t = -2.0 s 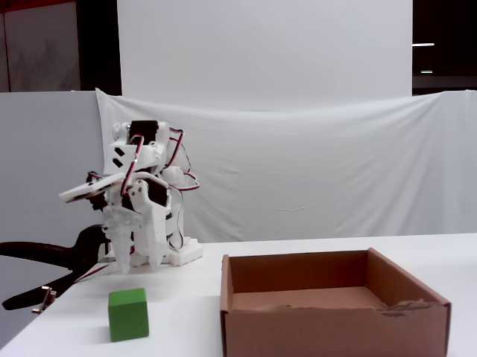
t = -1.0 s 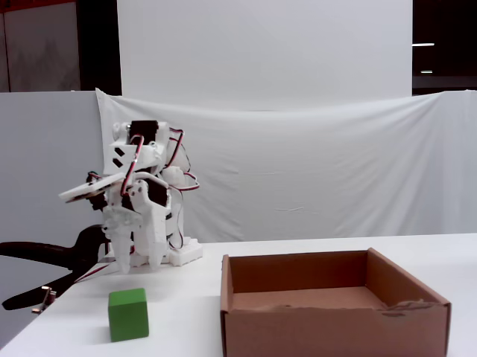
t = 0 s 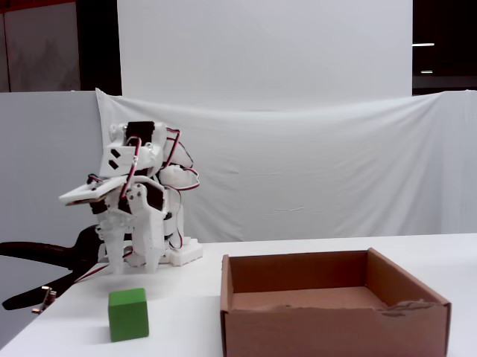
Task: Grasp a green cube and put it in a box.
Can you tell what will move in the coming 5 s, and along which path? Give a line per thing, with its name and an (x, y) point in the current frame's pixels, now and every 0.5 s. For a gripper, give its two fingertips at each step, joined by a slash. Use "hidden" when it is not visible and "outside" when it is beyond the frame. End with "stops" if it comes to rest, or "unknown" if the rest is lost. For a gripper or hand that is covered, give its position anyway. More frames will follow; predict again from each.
white robot gripper: (118, 274)/(150, 272) (106, 276)/(142, 276) (106, 265)/(151, 263) (104, 271)/(153, 268) (104, 282)/(156, 277) (104, 292)/(160, 286) (104, 300)/(160, 293) (99, 310)/(157, 301) (99, 318)/(158, 309) (101, 323)/(160, 313) (101, 324)/(158, 316)

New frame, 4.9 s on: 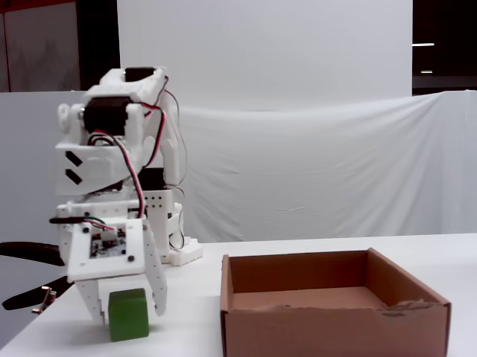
green cube: (128, 315) (124, 316) (125, 299) (190, 229) (264, 243) (282, 276) (285, 288) (283, 290) (280, 291) stops
white robot gripper: (101, 324)/(160, 315) (100, 324)/(149, 320) (103, 309)/(149, 304) (171, 238)/(211, 232) (245, 254)/(283, 242) (264, 289)/(300, 274) (271, 303)/(304, 287) (265, 300)/(300, 283) (204, 259)/(255, 246) (139, 252)/(183, 246) (120, 268)/(151, 265)

